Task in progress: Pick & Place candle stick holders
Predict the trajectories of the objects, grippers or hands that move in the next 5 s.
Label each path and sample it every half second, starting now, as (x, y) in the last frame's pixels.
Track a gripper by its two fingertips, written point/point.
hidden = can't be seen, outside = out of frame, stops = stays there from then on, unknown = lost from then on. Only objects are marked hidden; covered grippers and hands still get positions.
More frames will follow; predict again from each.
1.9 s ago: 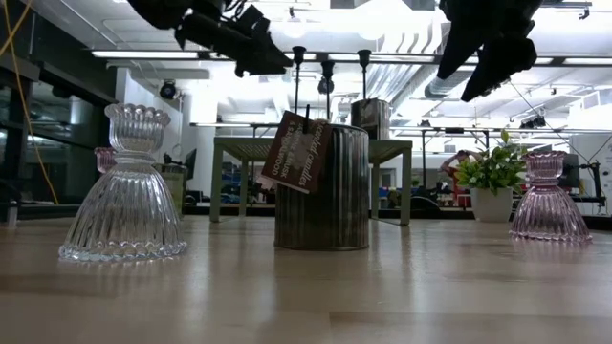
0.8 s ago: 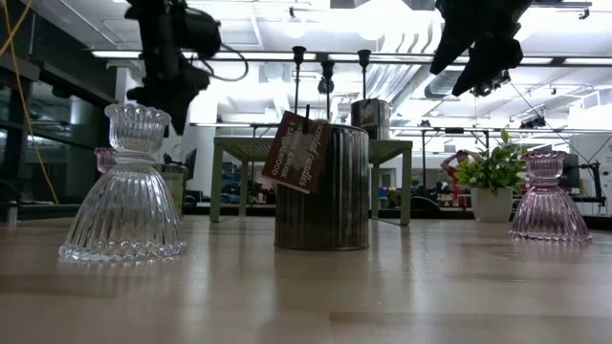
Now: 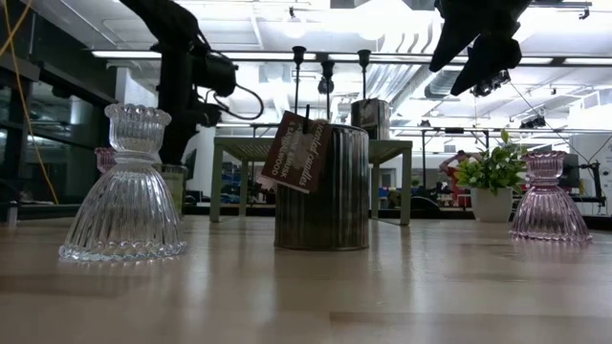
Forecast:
metal candle tin with green tag: (164, 192) (164, 192) (164, 192) (165, 192) (165, 192) (165, 192) (165, 192) (171, 192) (168, 190) (167, 186) (174, 164)
robot's left gripper: (168, 166)/(175, 168) (168, 173)/(170, 173) (169, 182)/(167, 181) (171, 186)/(168, 186) (172, 186)/(169, 185) (171, 186)/(168, 185) (169, 186)/(167, 185) (167, 186)/(167, 186) (165, 176)/(165, 176) (165, 167)/(165, 167) (177, 144)/(177, 144)

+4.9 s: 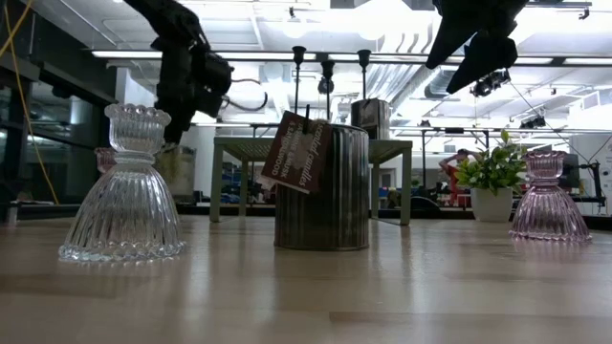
metal candle tin with green tag: (172, 173) (180, 126) (210, 99) (227, 104) (244, 110) (260, 115) stops
robot's left gripper: (174, 153)/(174, 153) (182, 110)/(182, 110) (209, 87)/(209, 87) (239, 96)/(239, 96) (251, 96)/(251, 96) (259, 104)/(259, 104) (260, 104)/(260, 104) (265, 103)/(265, 102) (248, 72)/(248, 72) (225, 88)/(225, 88) (239, 110)/(239, 110)

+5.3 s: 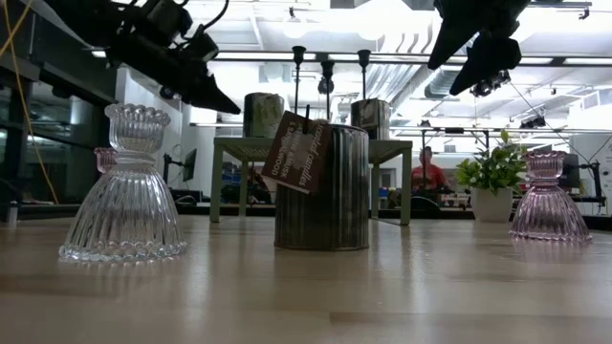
metal candle tin with green tag: (264, 118) (276, 118) (285, 119) (287, 120) (288, 120) (295, 120) (317, 121) (328, 121) stops
robot's left gripper: (242, 110)/(242, 110) (258, 120)/(258, 120) (273, 117)/(273, 117) (278, 120)/(278, 120) (265, 119)/(265, 119) (274, 126)/(274, 126) (299, 124)/(299, 124) (306, 121)/(306, 121) (296, 113)/(296, 113) (287, 101)/(287, 101) (285, 95)/(285, 95)

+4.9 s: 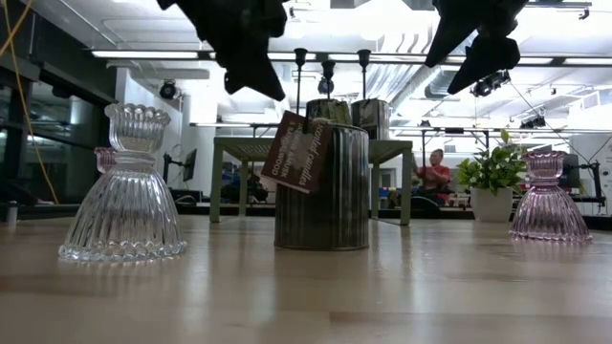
metal candle tin with red tag: (319, 185) (319, 185) (319, 185) (319, 185) (319, 185) (316, 186) (296, 186) (268, 187) (249, 188) stops
robot's left gripper: (282, 97)/(282, 97) (284, 110)/(284, 110) (308, 109)/(308, 109) (295, 135)/(296, 133) (289, 140)/(300, 126) (286, 152)/(297, 140) (273, 167)/(283, 159) (234, 170)/(240, 170) (227, 171)/(232, 173) (229, 174)/(234, 175) (231, 175)/(234, 175)

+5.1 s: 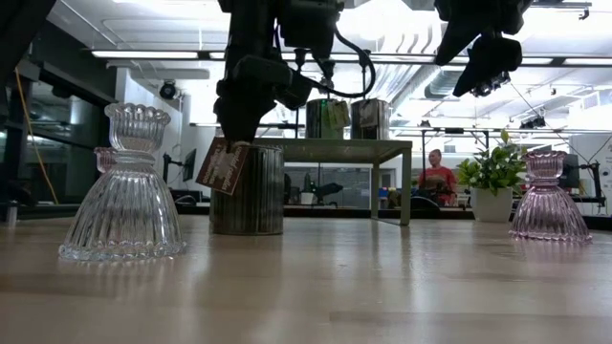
metal candle tin with red tag: (245, 188) (245, 188) (245, 188) (242, 188) (240, 188) (231, 188) (224, 188) (224, 188) (225, 180) (230, 142) (243, 98)
robot's left gripper: (231, 175)/(234, 175) (230, 175)/(233, 174) (230, 175)/(232, 174) (231, 174)/(231, 174) (229, 174)/(229, 174) (224, 171)/(224, 171) (224, 160)/(224, 160) (225, 159)/(225, 159) (226, 156)/(226, 156) (219, 121)/(219, 121) (236, 82)/(236, 82)

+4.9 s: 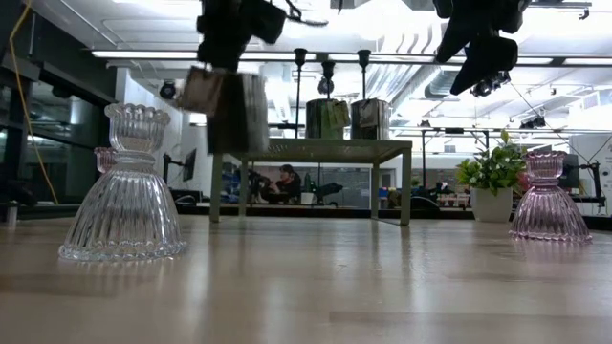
metal candle tin with red tag: (234, 111) (260, 83) (273, 115) (277, 118) (282, 118) stops
robot's left gripper: (228, 92)/(228, 92) (247, 69)/(248, 69) (260, 99)/(260, 99) (269, 106)/(269, 106) (272, 105)/(272, 105) (272, 109)/(272, 109) (271, 110)/(272, 110) (267, 108)/(272, 107) (264, 87)/(270, 85) (259, 63)/(264, 61) (245, 52)/(250, 50)
robot's right gripper: (439, 65)/(451, 94) (439, 65)/(451, 94) (437, 66)/(450, 94) (435, 68)/(448, 94) (434, 67)/(448, 94) (434, 67)/(449, 94) (435, 67)/(450, 95) (436, 66)/(451, 95) (435, 66)/(452, 95) (444, 73)/(463, 100) (474, 63)/(492, 88)

